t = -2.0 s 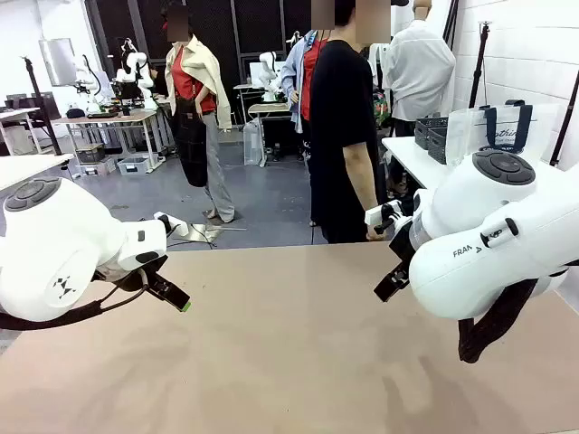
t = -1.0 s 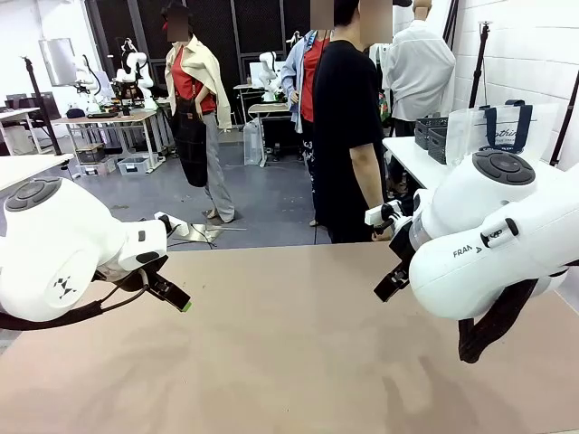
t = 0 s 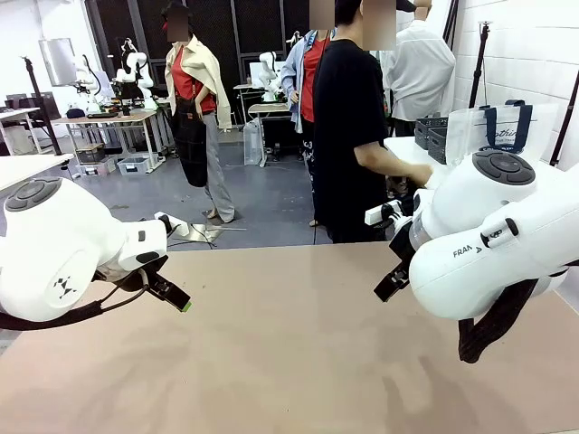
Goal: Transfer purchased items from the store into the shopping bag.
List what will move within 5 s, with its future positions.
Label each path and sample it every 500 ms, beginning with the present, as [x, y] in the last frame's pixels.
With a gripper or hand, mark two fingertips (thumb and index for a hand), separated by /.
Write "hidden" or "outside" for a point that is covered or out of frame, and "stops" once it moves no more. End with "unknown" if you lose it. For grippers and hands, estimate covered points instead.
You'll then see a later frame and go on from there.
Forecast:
translucent shopping bag with navy handles: [500, 143] [498, 143] [495, 144] [472, 147] [436, 152] [385, 165] [314, 206] [303, 239] [299, 264] [297, 269] [297, 269]
hand on the left: [434, 171]/[441, 181] [441, 160]/[446, 171] [449, 150]/[452, 161] [429, 149]/[434, 157] [392, 156]/[400, 156] [347, 163]/[356, 162] [293, 185]/[295, 198] [281, 218]/[281, 232] [278, 235]/[277, 250] [277, 230]/[277, 246] [284, 202]/[286, 216]
hand on the right: outside outside outside outside outside outside [345, 220]/[350, 239] [335, 248]/[341, 270] [331, 265]/[337, 288] [336, 255]/[342, 277] [367, 210]/[371, 225]
robot's left gripper: [186, 309]/[157, 292] [186, 309]/[157, 292] [186, 309]/[157, 292] [186, 309]/[157, 292] [186, 309]/[157, 292] [174, 278]/[143, 264] [149, 249]/[117, 232] [140, 242]/[107, 226] [143, 250]/[111, 233] [163, 256]/[134, 240] [159, 237]/[132, 222]

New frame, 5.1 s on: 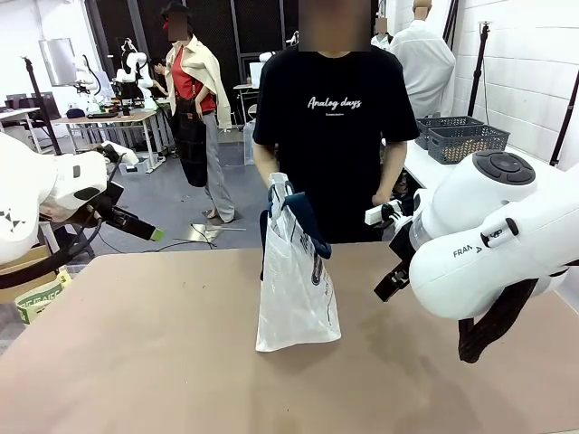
dark gray plastic basket: [468, 145] [468, 145] [468, 145] [468, 145] [468, 145] [468, 145] [468, 145] [468, 145] [468, 145] [471, 139] [486, 121]
brown spiral notebook: [464, 149] [464, 149] hidden hidden [464, 149] [464, 149] [464, 149] [464, 149] [464, 149] [468, 145] [485, 130]
hand on the left: [286, 196]/[288, 211] [323, 214]/[308, 226] [322, 213]/[309, 226] [341, 222]/[334, 238] [360, 216]/[356, 232] [400, 199]/[394, 209] [428, 167]/[422, 180] [447, 150]/[445, 162] [458, 147]/[469, 152] [462, 143]/[474, 146] [475, 129]/[488, 132]
hand on the right: [374, 201]/[377, 214] [391, 214]/[394, 228] [392, 215]/[395, 229] [371, 214]/[377, 226] outside outside [418, 137]/[422, 144] [431, 134]/[439, 139] [431, 138]/[434, 153] [433, 134]/[438, 149] [440, 119]/[449, 131]
robot's left gripper: [159, 238]/[133, 222] [159, 238]/[133, 223] [163, 242]/[137, 227] [175, 213]/[147, 204] [205, 191]/[175, 186] [214, 190]/[179, 191] [254, 187]/[216, 195] [270, 191]/[232, 200] [276, 188]/[239, 197] [282, 202]/[245, 210] [272, 203]/[236, 212]
robot's right gripper: [410, 277]/[380, 299] [410, 277]/[380, 299] [409, 267]/[378, 286] [397, 210]/[365, 225] [380, 178]/[348, 191] [363, 180]/[329, 190] [327, 168]/[291, 173] [312, 174]/[275, 177] [310, 181]/[273, 183] [311, 190]/[275, 192] [311, 189]/[275, 190]

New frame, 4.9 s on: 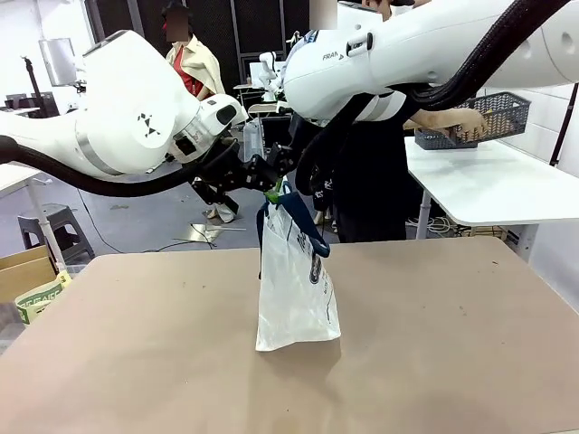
translucent shopping bag with navy handles: [296, 269] [294, 269] [293, 267] [291, 265] [284, 263] [276, 257] [280, 254] [280, 254] [289, 248] [287, 250] [284, 251]
dark gray plastic basket: [484, 118] [496, 132] [485, 173] [471, 215] [466, 255] [473, 272] [476, 279] stops
brown spiral notebook: [482, 127] [494, 143] [476, 183] [457, 221] [446, 257] [450, 274] [451, 280] [451, 280] [434, 259] [433, 251] [430, 234]
yellow tape measure: hidden hidden hidden hidden [483, 263] [492, 281] [496, 288] stops
small red item: hidden hidden hidden hidden [476, 258] [482, 274] [484, 281] [484, 281] [484, 281] [484, 281] hidden
white correction pen with blue cap: hidden hidden hidden hidden [467, 252] [472, 269] [474, 276] [474, 276] [473, 278] [472, 278] [467, 282]
hand on the left: [474, 126]/[487, 128] [479, 142]/[493, 145] [449, 168]/[459, 176] [423, 189]/[427, 207] [405, 211]/[404, 237] [408, 228]/[407, 255] [414, 228]/[401, 257] [396, 204]/[394, 218] [446, 199]/[427, 245] [423, 209]/[422, 241] [411, 206]/[420, 231]
hand on the right: [438, 118]/[447, 132] [448, 119]/[457, 128] [435, 150]/[445, 159] [429, 174]/[439, 188] [429, 199]/[439, 217] [431, 211]/[439, 231] [437, 207]/[446, 216] [451, 256]/[473, 266] [441, 214]/[438, 225] [468, 259]/[481, 267] [469, 282]/[483, 288]
robot's left gripper: [275, 202]/[238, 211] [267, 209]/[230, 218] [268, 218]/[231, 225] [265, 222]/[242, 227] [255, 223]/[249, 225] [227, 215]/[227, 215] [221, 220]/[221, 220] [222, 220]/[222, 220] [218, 226]/[217, 226] [218, 226]/[217, 226] [214, 232]/[214, 232]
robot's right gripper: [311, 189]/[275, 190] [315, 199]/[279, 202] [322, 208]/[287, 215] [310, 218]/[290, 222] [311, 216]/[309, 217] [320, 213]/[319, 213] [335, 214]/[335, 214] [335, 214]/[335, 214] [344, 199]/[344, 199] [343, 205]/[343, 206] [343, 205]/[343, 205]

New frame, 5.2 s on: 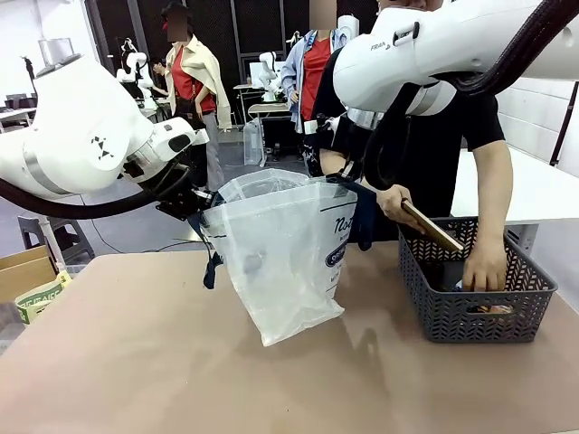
brown spiral notebook: [429, 227] [425, 211] [419, 197] [400, 184] [340, 161] [312, 173] [283, 185] [276, 230] [279, 276] [280, 285] [280, 285]
yellow tape measure: [493, 291] [495, 276] [494, 248] [476, 201] [418, 164] hidden hidden hidden [333, 119] hidden hidden
yellow-handled screwdriver: [461, 295] [463, 291] [476, 266] [488, 216] [415, 183] hidden hidden hidden [318, 138] [295, 181] [267, 235]
orange jelly cup: [496, 308] [491, 302] [486, 295] [482, 289] stops
white correction pen with blue cap: [465, 283] hidden hidden [462, 271] stops
hand on the left: [408, 203]/[420, 227] [400, 188]/[415, 213] [390, 177]/[407, 201] [372, 168]/[388, 187] [329, 149]/[335, 161] [289, 171]/[285, 180] [250, 192]/[236, 200] [251, 216]/[235, 224] [256, 161]/[239, 177] [264, 139]/[253, 155] [273, 130]/[271, 145]
hand on the right: [467, 288]/[480, 295] [460, 289]/[473, 295] [466, 267]/[479, 273] [473, 215]/[485, 223] [411, 175]/[408, 188] [393, 170]/[389, 182] [376, 165]/[370, 176] [369, 160]/[363, 171] [330, 139]/[323, 150] [290, 164]/[290, 177] [253, 203]/[261, 216]

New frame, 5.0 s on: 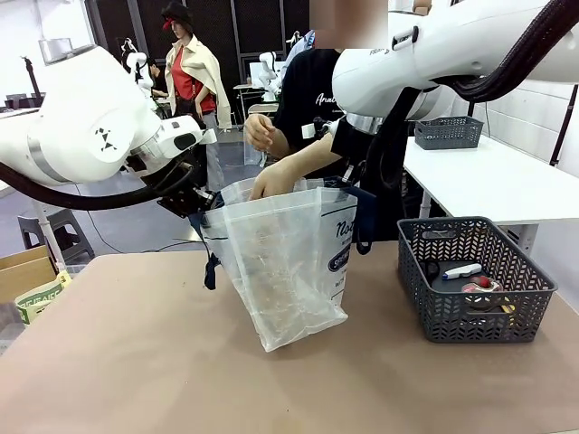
yellow tape measure: hidden [313, 300] [313, 300] [317, 298] [321, 296] stops
yellow-handled screwdriver: [267, 235] [274, 294] [274, 294] hidden hidden hidden hidden hidden hidden hidden hidden
orange jelly cup: [482, 289] [482, 289] [482, 289] [476, 286] [473, 261] [491, 213] [476, 184] [389, 169] [302, 154] [286, 213] hidden
small red item: [484, 281] [484, 281] hidden hidden [479, 257] [483, 205] [465, 175] [385, 157] [304, 139] hidden hidden
black scissors: [433, 278] [433, 278] [433, 278] [437, 282] [446, 288] [457, 276] [427, 241] [347, 210] [267, 180] [255, 212] [277, 287]
white marker with black cap: hidden hidden hidden hidden [455, 289] [461, 271] [428, 232] [352, 206] [276, 181] [258, 198] hidden
yellow utility knife: [498, 299] [498, 299] [498, 299] [496, 297] [492, 292] [489, 288] stops
hand on the left: [273, 130]/[271, 145] [324, 170]/[318, 184] [408, 220]/[399, 239] [447, 265]/[436, 283] [449, 278]/[440, 291] [451, 261]/[443, 274] [422, 221]/[412, 236] [349, 192]/[337, 206] [277, 164]/[262, 176] [262, 180]/[245, 196] [277, 157]/[258, 172]
hand on the right: [253, 203]/[261, 216] [306, 122]/[315, 135] [443, 242]/[453, 259] [466, 276]/[479, 292] [462, 256]/[483, 271] [473, 210]/[496, 227] [457, 177]/[468, 198] [377, 157]/[379, 176] [297, 137]/[290, 154] [278, 137]/[266, 169] [314, 137]/[308, 154]
robot's right gripper: [340, 208]/[340, 209] [344, 212]/[344, 212] [343, 212]/[343, 212] [348, 209]/[348, 209] [353, 210]/[353, 210] [351, 210]/[351, 210] [351, 210]/[351, 210] [351, 210]/[351, 210] [351, 210]/[351, 210] [348, 204]/[348, 204] [353, 206]/[353, 206]

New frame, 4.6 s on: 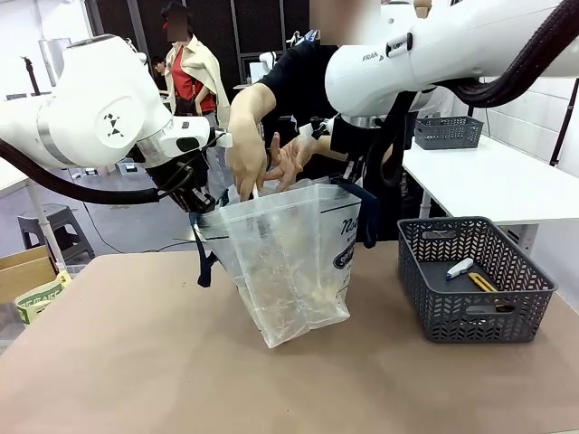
black scissors: [256, 222] [282, 303] stops
white correction pen with blue cap: [460, 269] [460, 269] [457, 269] [460, 262] [464, 270] [433, 199] [368, 146] [300, 156] hidden hidden hidden
yellow utility knife: [489, 288] [489, 288] [489, 288] [489, 287] [487, 288] hidden hidden [293, 197] hidden hidden hidden
black stapler: [484, 311] [484, 311] [484, 311] [484, 311] [479, 309] hidden hidden [264, 164] [264, 248] [276, 305] [279, 316]
hand on the left: [261, 185]/[245, 200] [281, 150]/[261, 165] [398, 191]/[387, 204] [454, 269]/[447, 283] [467, 296]/[458, 308] [407, 218]/[401, 231] [329, 152]/[320, 170] [270, 150]/[251, 176] [261, 173]/[243, 190] [285, 193]/[273, 205] [309, 210]/[300, 224]
hand on the right: [276, 138]/[264, 177] [323, 137]/[319, 148] [426, 241]/[441, 255] [460, 263]/[471, 272] [470, 280]/[488, 289] [430, 209]/[432, 219] [357, 156]/[351, 168] [286, 156]/[284, 176] [270, 157]/[268, 191] [334, 165]/[330, 191] [409, 196]/[408, 209]

